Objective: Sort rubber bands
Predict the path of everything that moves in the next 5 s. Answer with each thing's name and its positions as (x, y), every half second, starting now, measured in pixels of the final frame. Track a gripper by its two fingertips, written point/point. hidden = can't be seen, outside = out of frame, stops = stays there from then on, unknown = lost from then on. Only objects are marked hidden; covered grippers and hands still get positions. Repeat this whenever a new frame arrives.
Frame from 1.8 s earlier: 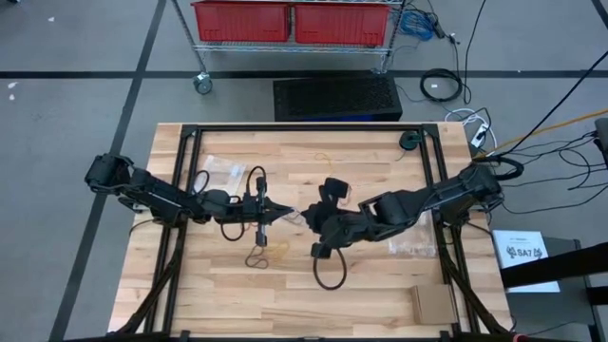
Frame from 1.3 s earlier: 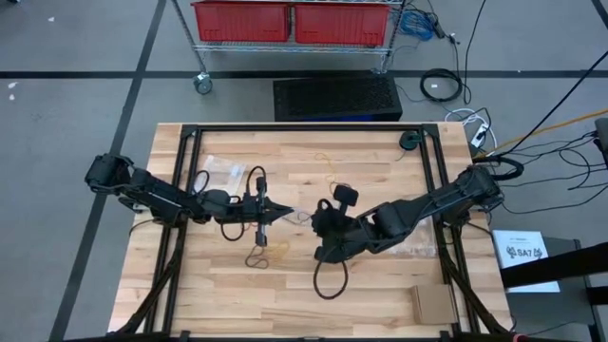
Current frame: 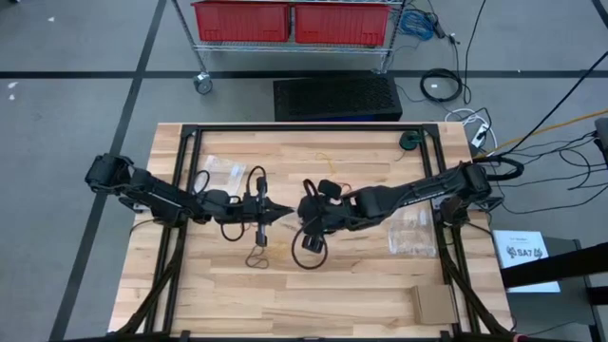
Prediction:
clear plastic zip bag: (307, 219) (296, 209) (284, 199) (274, 192) (266, 190) (265, 190) (265, 191) (265, 194) (266, 198) stops
black rubber band: (257, 257) (257, 257) (257, 257) (257, 257) (257, 257) (257, 257) (257, 254) (256, 234) (254, 215) (254, 200) (255, 192)
black rubber band: hidden hidden hidden (272, 196) (266, 195) (266, 195) (266, 197) (266, 201) (266, 205) stops
robot's left gripper: (294, 210)/(294, 210) (290, 201)/(290, 201) (264, 188)/(264, 188) (250, 182)/(250, 182) (243, 181)/(243, 181) (243, 181)/(243, 181) (243, 181)/(243, 181) (244, 182)/(244, 182) (248, 187)/(248, 187) stops
robot's right gripper: (299, 221)/(303, 208) (310, 235)/(313, 219) (294, 266)/(294, 256) (266, 262)/(264, 248) (257, 266)/(254, 252) (259, 257)/(259, 257) (258, 249)/(258, 249) (252, 233)/(252, 233) (257, 205)/(257, 205) (258, 190)/(258, 190) (259, 184)/(259, 184)

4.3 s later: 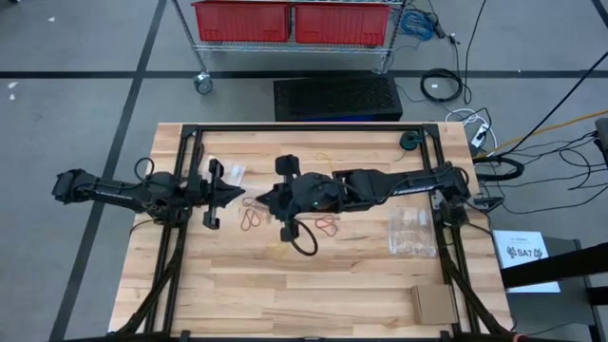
black rubber band: (254, 203) (255, 196) (255, 193) (255, 199) (263, 201) (263, 206) (269, 208) (275, 208) (283, 206) (285, 203) (287, 200)
robot's right gripper: (257, 197)/(257, 197) (259, 184)/(259, 184) (259, 184)/(259, 184) (257, 193)/(257, 193) (266, 192)/(266, 192) (264, 198)/(264, 198) (274, 196)/(273, 189) (280, 195)/(279, 180) (286, 191)/(286, 190) stops

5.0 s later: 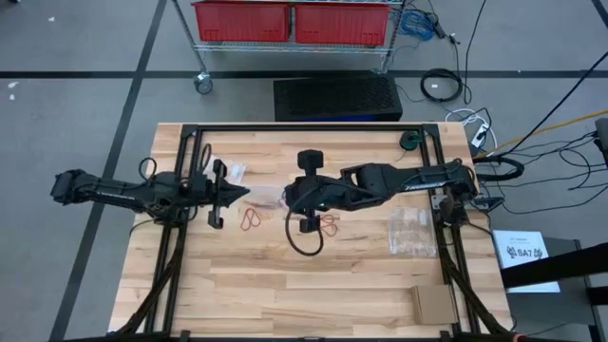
clear plastic zip bag: (272, 198) (272, 198) (272, 199) (272, 199) (272, 199) (276, 196) (280, 193) (284, 190) stops
black rubber band: (287, 200) (279, 194) (276, 190) (275, 187) (275, 184) stops
black rubber band: (269, 205) (269, 206) (269, 206) (269, 207) (269, 207) (272, 204) (275, 201) (277, 198) stops
robot's left gripper: (251, 191)/(251, 191) (252, 191)/(252, 191) (251, 191)/(251, 191) (251, 191)/(251, 191) (251, 190)/(251, 190) (255, 185)/(255, 185) (265, 186)/(265, 186) stops
robot's right gripper: (286, 186)/(286, 186) (276, 173)/(276, 173) (275, 165)/(275, 165) (274, 170)/(274, 170) (272, 166)/(272, 166) (279, 155)/(279, 155) (278, 154)/(278, 154) (281, 164)/(281, 164) (279, 166)/(279, 166) stops

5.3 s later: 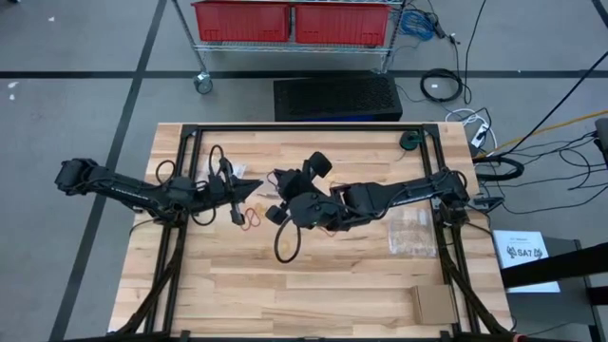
black rubber band: (275, 183) (275, 181) (274, 170) (275, 175) (275, 179) (288, 186) (299, 194) hidden hidden hidden (325, 260)
robot's right gripper: (276, 170)/(276, 170) (276, 166)/(276, 166) (276, 153)/(276, 153) (275, 158)/(275, 158) (277, 164)/(277, 164) (290, 175)/(290, 175) (318, 209)/(318, 209) (340, 247)/(340, 247) (346, 263)/(346, 263) (343, 254)/(343, 254) (335, 255)/(337, 245)

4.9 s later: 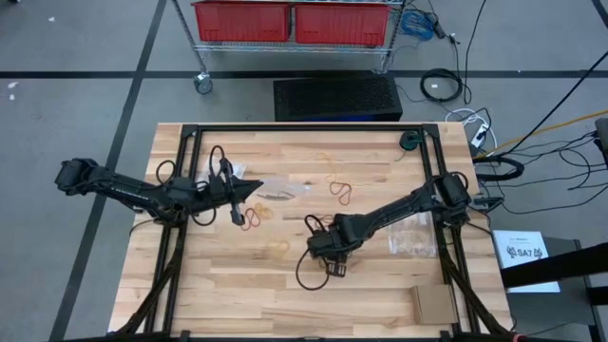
robot's right gripper: (335, 253)/(336, 245) (338, 259)/(344, 246) (356, 249)/(356, 247) (345, 259)/(345, 259) (320, 265)/(320, 265) (328, 267)/(327, 259) (324, 268)/(321, 250) (327, 270)/(323, 251) (326, 262)/(323, 251) (319, 254)/(319, 254) (300, 232)/(300, 232)

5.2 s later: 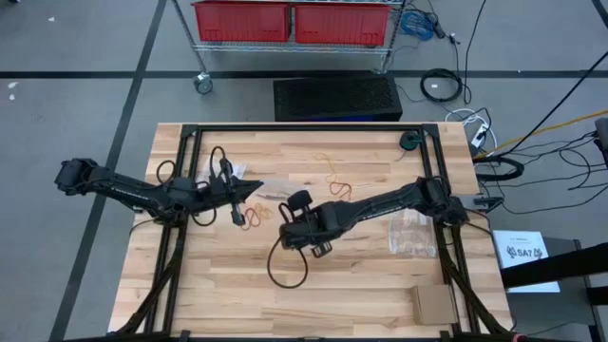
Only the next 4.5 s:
robot's right gripper: (302, 221)/(302, 221) (297, 201)/(297, 201) (288, 187)/(288, 187) (280, 186)/(280, 186) (272, 183)/(272, 179) (281, 194)/(282, 184) (322, 198)/(325, 187) (334, 211)/(336, 200) (321, 223)/(323, 215) (315, 202)/(318, 194)

